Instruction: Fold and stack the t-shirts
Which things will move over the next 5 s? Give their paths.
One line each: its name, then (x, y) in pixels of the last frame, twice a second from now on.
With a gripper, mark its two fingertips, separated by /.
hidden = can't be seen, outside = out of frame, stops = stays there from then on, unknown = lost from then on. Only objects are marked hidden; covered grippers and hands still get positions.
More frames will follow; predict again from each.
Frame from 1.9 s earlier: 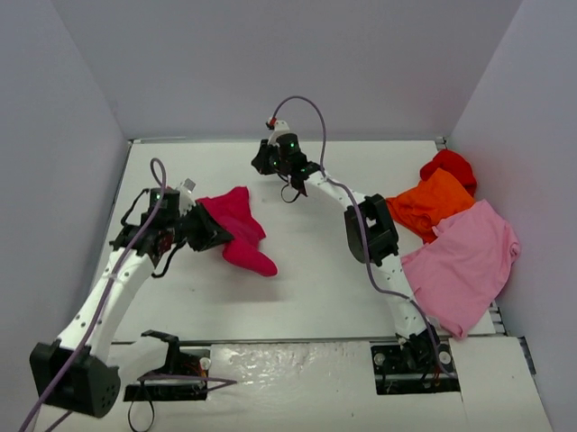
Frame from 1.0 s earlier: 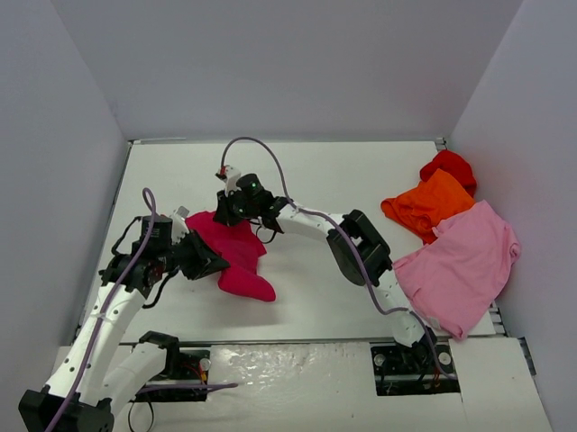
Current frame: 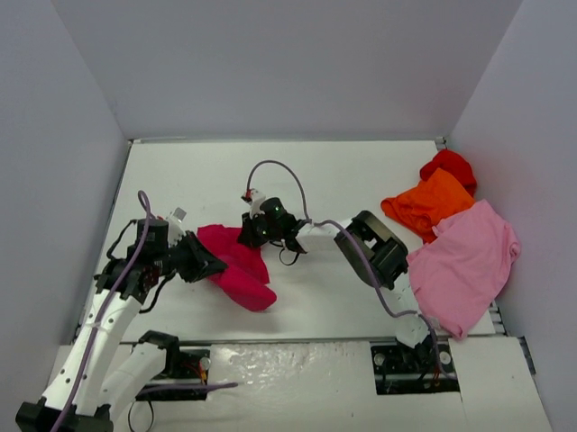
crimson t-shirt: (235, 265) (232, 281) (229, 298) (234, 293) (243, 283) (246, 282) (241, 290) (265, 286) (270, 285) stops
right gripper: (237, 240)/(240, 243) (244, 259)/(247, 262) (251, 277)/(253, 280) (256, 277)/(258, 280) (262, 277)/(264, 279) (265, 283)/(267, 285) (260, 307)/(263, 309) (266, 307)/(269, 309) (275, 311)/(279, 313) (278, 307)/(283, 309) (283, 290)/(288, 292)

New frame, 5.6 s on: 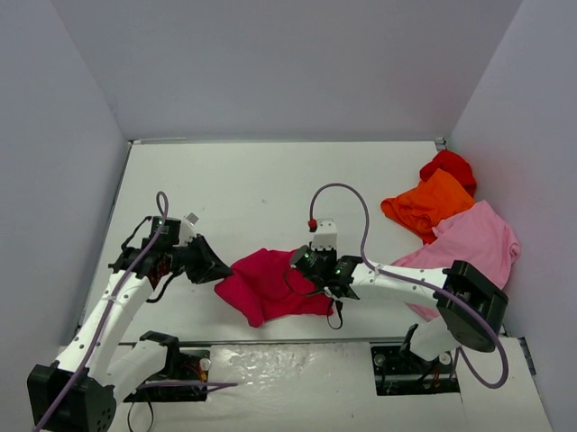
crimson t-shirt: (272, 284) (270, 278) (251, 270) (249, 271) (250, 273) (260, 276) stops
left gripper: (232, 274)/(234, 272) (233, 258)/(234, 256) (238, 239)/(240, 236) (239, 244)/(255, 236) (238, 248)/(267, 236) (236, 246)/(265, 235) (233, 252)/(262, 241) (231, 258)/(260, 247) (231, 258)/(260, 248) (230, 259)/(259, 249) (229, 263)/(259, 253)
right gripper: (293, 265)/(296, 267) (293, 270)/(296, 273) (270, 284)/(272, 287) (266, 287)/(269, 290) (265, 290)/(268, 292) (276, 289)/(279, 291) (280, 291)/(283, 293) (275, 298)/(279, 300) (268, 307)/(272, 309) (263, 305)/(267, 307) (270, 303)/(272, 305)

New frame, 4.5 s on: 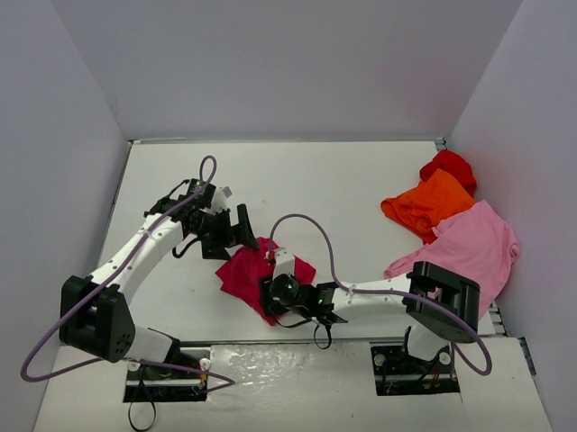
crimson t-shirt: (263, 278) (263, 278) (267, 280) (270, 286) (274, 292) (277, 298) stops
left gripper: (230, 259)/(259, 249) (229, 263)/(259, 253) (229, 263)/(259, 252) (229, 264)/(259, 254) (230, 266)/(259, 257) (230, 267)/(259, 259) (228, 272)/(258, 263) stops
right gripper: (263, 305)/(267, 307) (270, 303)/(272, 305) (267, 306)/(270, 308) (278, 316)/(281, 318) (289, 325)/(292, 328) (299, 335)/(303, 338) (286, 312)/(289, 314) (273, 291)/(277, 292) (272, 290)/(275, 292) (276, 304)/(280, 306) (290, 304)/(293, 306)

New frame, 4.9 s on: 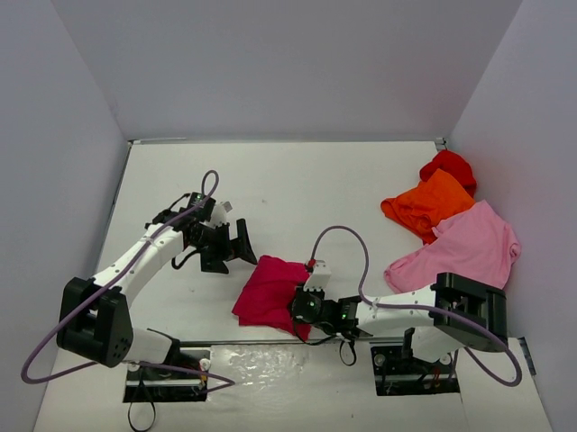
crimson t-shirt: (277, 296) (277, 293) (277, 293) (276, 289) (277, 284) (280, 282) (283, 280) (285, 279) (285, 278) (285, 276) (288, 271)
left gripper: (228, 273)/(257, 264) (224, 271)/(253, 263) (222, 273)/(251, 265) (219, 277)/(248, 269) (221, 278)/(250, 269) (229, 277)/(257, 268) (237, 276)/(264, 267) (250, 276)/(273, 268) (275, 276)/(287, 272) (294, 276)/(298, 275) (295, 277)/(299, 275)
right gripper: (292, 307)/(295, 309) (280, 292)/(283, 294) (264, 278)/(267, 281) (262, 277)/(264, 280) (266, 270)/(268, 273) (276, 264)/(279, 267) (287, 259)/(290, 261) (294, 256)/(297, 259) (298, 258)/(300, 261) (301, 259)/(303, 260) (304, 247)/(306, 249)

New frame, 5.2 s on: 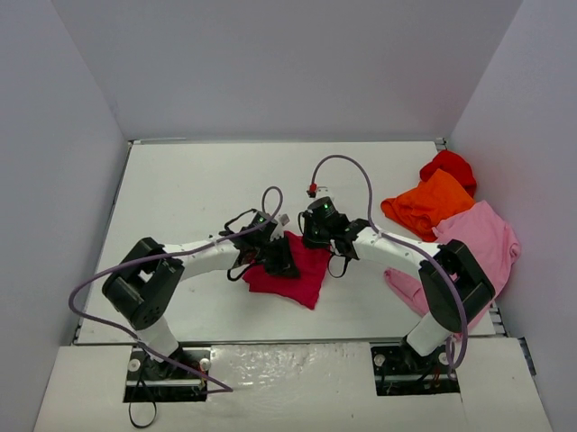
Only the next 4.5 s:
crimson t-shirt: (289, 268) (289, 267) (289, 266) (291, 263) (292, 259) (291, 259) (295, 251) (304, 237) stops
left gripper: (296, 277)/(299, 275) (299, 278)/(303, 276) (300, 277)/(304, 275) (300, 276)/(303, 274) (299, 275)/(303, 273) (297, 277)/(301, 275) (293, 279)/(297, 278) (288, 281)/(292, 280) (271, 263)/(296, 257) (253, 278)/(277, 262)
right gripper: (305, 242)/(307, 244) (298, 244)/(300, 246) (297, 252)/(300, 254) (300, 248)/(302, 251) (302, 244)/(305, 246) (305, 253)/(308, 255) (311, 250)/(314, 252) (318, 234)/(321, 237) (310, 218)/(331, 230) (312, 230)/(334, 248)

